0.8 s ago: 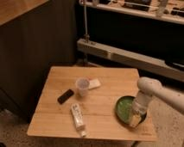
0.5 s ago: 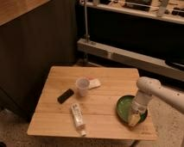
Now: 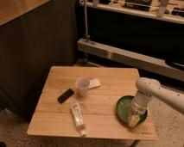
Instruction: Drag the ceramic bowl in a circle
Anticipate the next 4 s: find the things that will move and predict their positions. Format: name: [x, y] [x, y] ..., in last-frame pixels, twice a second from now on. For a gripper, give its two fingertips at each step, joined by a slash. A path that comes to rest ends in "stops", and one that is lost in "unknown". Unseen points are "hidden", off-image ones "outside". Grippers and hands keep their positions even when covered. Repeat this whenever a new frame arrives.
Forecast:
green ceramic bowl: [132, 110] [122, 110] [113, 109] [103, 108] [104, 101] [105, 94] [109, 94] [113, 94] [116, 97]
robot's right gripper: [128, 122]/[128, 121] [118, 125]/[118, 124] [108, 124]/[107, 123] [103, 119]/[102, 118] [102, 110]/[102, 109] [103, 103]/[103, 102] [109, 102]/[109, 101] [112, 103]/[112, 102] [115, 105]/[115, 104]

